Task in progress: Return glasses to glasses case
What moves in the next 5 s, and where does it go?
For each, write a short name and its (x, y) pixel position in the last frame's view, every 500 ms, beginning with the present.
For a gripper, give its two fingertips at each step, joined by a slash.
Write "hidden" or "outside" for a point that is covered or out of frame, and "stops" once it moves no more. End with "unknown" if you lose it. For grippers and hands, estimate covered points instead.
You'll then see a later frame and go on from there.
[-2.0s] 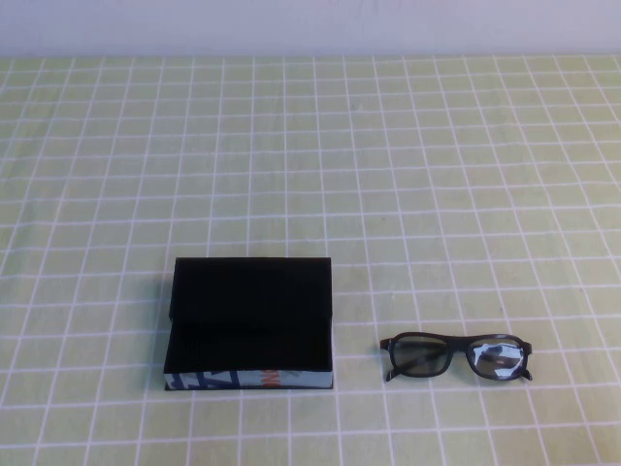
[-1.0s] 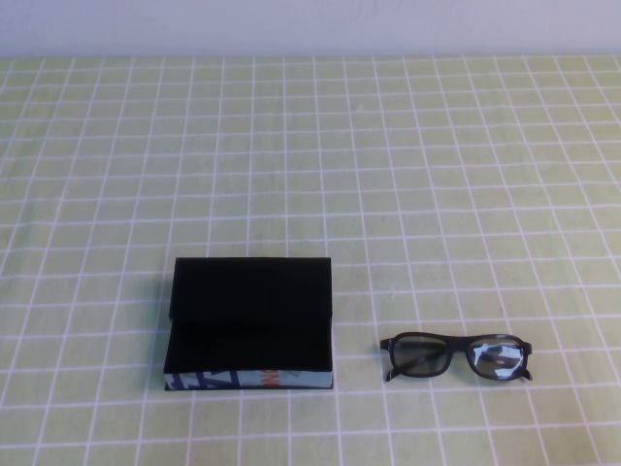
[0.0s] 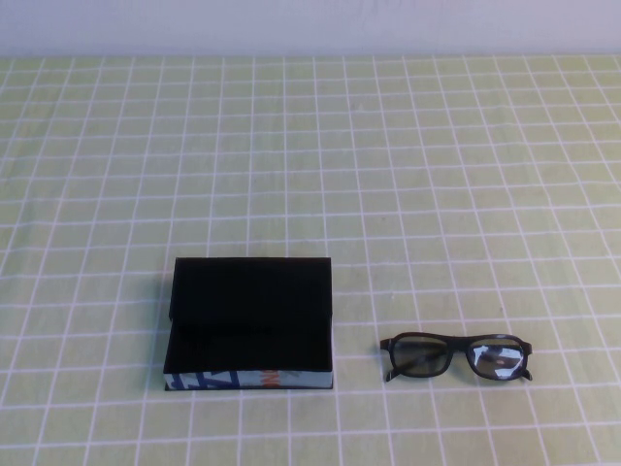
black-framed glasses: (456, 356) (456, 356) (456, 356) (456, 356) (456, 356) (456, 356) (456, 358) (458, 361) (443, 301) (313, 311) (260, 324)
robot's right gripper: outside outside outside outside (507, 258)/(507, 258) (450, 350)/(458, 328) (452, 352)/(456, 340) (454, 349)/(455, 347) (440, 295)/(440, 294) (314, 279)/(314, 278) (244, 331)/(245, 330)

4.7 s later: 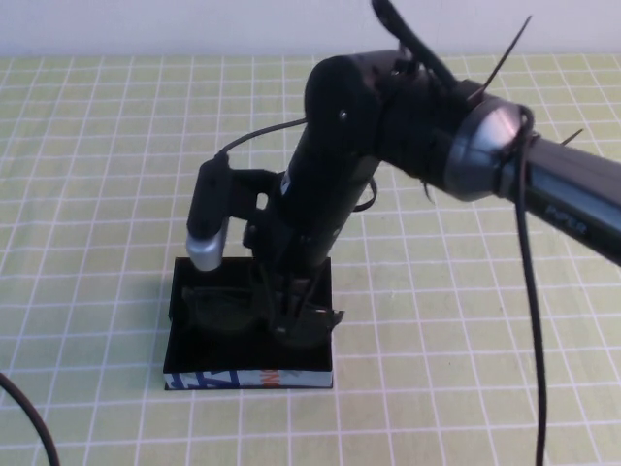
black-framed glasses: (261, 316) (259, 330) (258, 344) (257, 347) (257, 346) (257, 346) (257, 346) (257, 345) (257, 345) (256, 346) hidden
robot's left gripper: outside outside outside (34, 337)/(34, 337) (173, 378)/(173, 378) (207, 399)/(207, 399) (199, 394)/(199, 394) (203, 379)/(203, 379) (203, 379)/(203, 379) (203, 379)/(203, 379) (210, 389)/(210, 389)
robot's right gripper: (262, 307)/(262, 305) (251, 334)/(251, 333) (254, 333)/(254, 330) (257, 234)/(264, 221) (320, 173)/(321, 173) (326, 221)/(326, 221) (302, 243)/(302, 243) (305, 245)/(305, 245) (294, 246)/(294, 246) (272, 252)/(272, 252) (250, 295)/(250, 295)

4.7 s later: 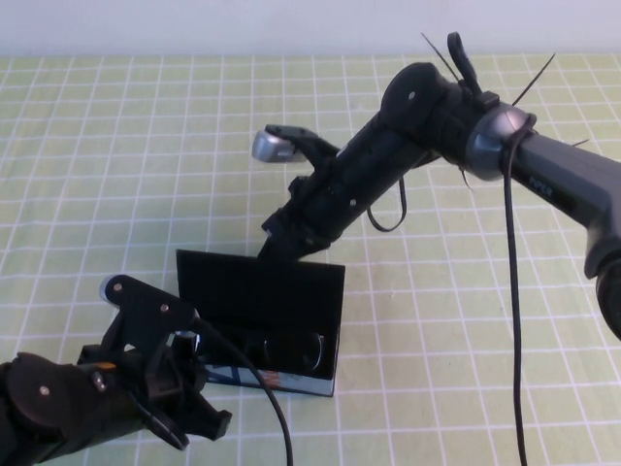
black glasses case: (258, 322) (259, 334) (261, 345) stops
robot's left gripper: (202, 378)/(202, 378) (236, 396)/(236, 396) (181, 377)/(181, 377) (29, 281)/(29, 281) outside outside outside outside outside outside outside
robot's right gripper: (263, 269)/(263, 269) (238, 309)/(238, 309) (246, 329)/(246, 329) (326, 199)/(326, 199) outside outside outside outside stops

